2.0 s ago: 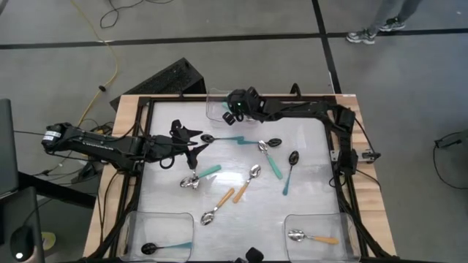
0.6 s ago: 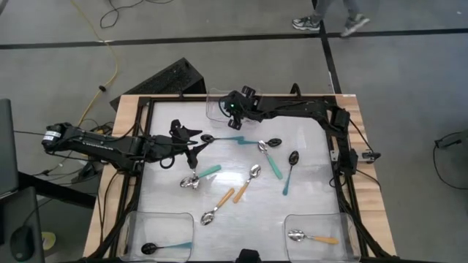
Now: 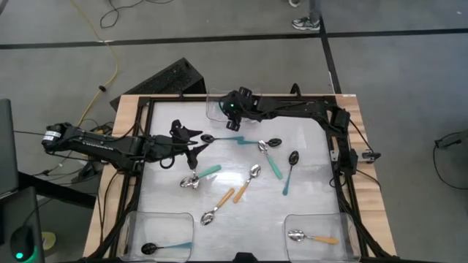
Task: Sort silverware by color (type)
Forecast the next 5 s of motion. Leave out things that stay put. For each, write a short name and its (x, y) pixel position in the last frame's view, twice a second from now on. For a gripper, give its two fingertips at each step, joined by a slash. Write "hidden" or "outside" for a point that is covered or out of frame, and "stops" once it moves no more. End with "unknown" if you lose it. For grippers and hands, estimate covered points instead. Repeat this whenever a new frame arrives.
robot's left gripper: (203, 133)/(208, 144) (200, 146)/(204, 157) (193, 150)/(195, 162) (194, 148)/(196, 160) (195, 148)/(197, 160) (195, 146)/(198, 158) (186, 154)/(192, 162) (199, 155)/(202, 167) (210, 164)/(212, 176) (207, 165)/(210, 176) (205, 165)/(207, 176)
robot's right gripper: (229, 112)/(232, 103) (238, 110)/(241, 99) (272, 128)/(277, 116) (285, 153)/(290, 142) (277, 161)/(285, 152) (261, 165)/(266, 155) (261, 166)/(266, 157) (261, 167)/(265, 157) stops

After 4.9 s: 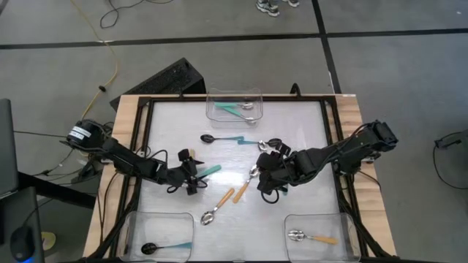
green-handled spoon: (201, 175) (201, 175) (202, 174) (204, 172) (204, 167) (199, 153) (196, 153) (193, 153) (193, 153) stops
robot's left gripper: (205, 164)/(207, 175) (207, 167)/(209, 178) (207, 172)/(208, 176) (209, 173)/(209, 174) (210, 163)/(211, 165) (203, 149)/(203, 152) (198, 150)/(198, 153) (198, 150)/(198, 153) (197, 150)/(197, 153) (201, 153)/(201, 155) (205, 152)/(205, 154)
robot's right gripper: (259, 170)/(263, 160) (259, 170)/(263, 160) (259, 170)/(263, 160) (259, 170)/(263, 161) (255, 172)/(260, 162) (234, 167)/(238, 156) (218, 160)/(218, 149) (212, 160)/(213, 147) (211, 155)/(212, 138) stops

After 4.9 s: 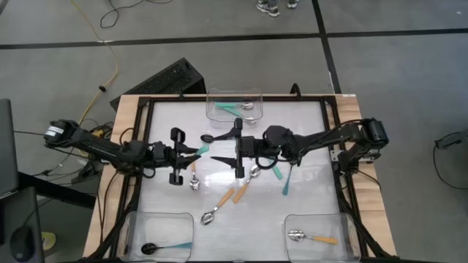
green-handled spoon: (195, 155) (201, 155) (206, 156) (207, 155) (210, 151) (211, 147) (215, 140) (223, 113) (231, 101) (230, 103) hidden
robot's left gripper: (202, 151)/(202, 154) (213, 153)/(213, 156) (213, 153)/(213, 155) (213, 153)/(213, 156) (215, 145)/(216, 156) (213, 139)/(217, 152) (210, 139)/(214, 152) (200, 134)/(204, 147) stops
robot's right gripper: (211, 156)/(211, 138) (211, 158)/(211, 141) (211, 153)/(211, 145) (211, 153)/(211, 147) (211, 152)/(211, 146) (211, 146)/(212, 141) (214, 137)/(215, 132) (222, 107)/(225, 104) (229, 92)/(233, 89) (223, 96)/(226, 93) (224, 101)/(226, 97)

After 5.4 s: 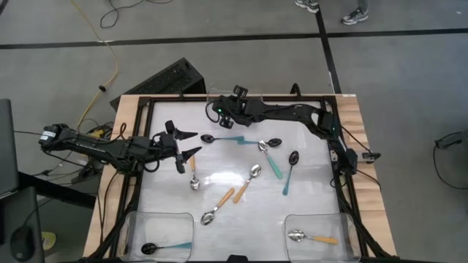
robot's left gripper: (198, 134)/(202, 146) (198, 134)/(202, 146) (198, 135)/(202, 147) (198, 135)/(202, 147) (199, 137)/(202, 150) (199, 138)/(202, 150) (200, 141)/(202, 153) (200, 142)/(202, 154) (199, 146)/(201, 157) (199, 150)/(201, 162) (203, 157)/(204, 169)
robot's right gripper: (228, 103)/(230, 100) (227, 108)/(228, 104) (225, 109)/(229, 102) (217, 105)/(221, 96) (254, 99)/(259, 89) (307, 130)/(311, 122) (277, 147)/(280, 138) (264, 136)/(267, 127) (273, 138)/(276, 129) (271, 141)/(274, 133) (271, 141)/(275, 133)

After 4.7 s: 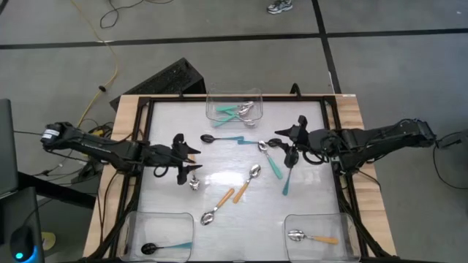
robot's left gripper: (201, 153)/(202, 165) (202, 164)/(202, 175) (199, 156)/(202, 167) (200, 153)/(203, 164) (203, 146)/(206, 157) (204, 150)/(204, 162) (198, 168)/(195, 180) (190, 157)/(196, 166) (187, 162)/(195, 168) (190, 163)/(198, 169) (192, 165)/(195, 167)

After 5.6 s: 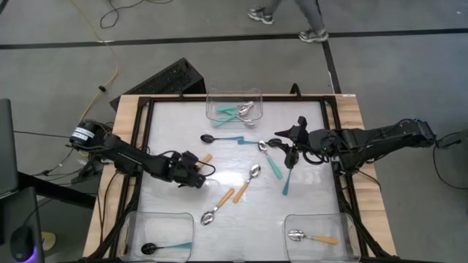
wooden-handled spoon: (197, 168) (210, 165) (214, 153) (213, 153) (213, 153) (213, 152) (213, 151) (216, 150) (236, 157) (262, 172) (276, 194)
robot's left gripper: (200, 167)/(200, 168) (212, 164)/(213, 165) (215, 151)/(216, 152) (215, 151)/(215, 152) (215, 151)/(215, 152) (215, 151)/(215, 152) (215, 152)/(215, 152) (213, 149)/(215, 154) stops
robot's right gripper: (271, 142)/(274, 134) (271, 142)/(274, 134) (247, 152)/(249, 141) (219, 155)/(221, 139) (208, 157)/(210, 141) (209, 151)/(209, 149) (209, 151)/(209, 149) (210, 150)/(210, 148) (225, 145)/(226, 144) (252, 170)/(252, 169) (269, 194)/(269, 192)

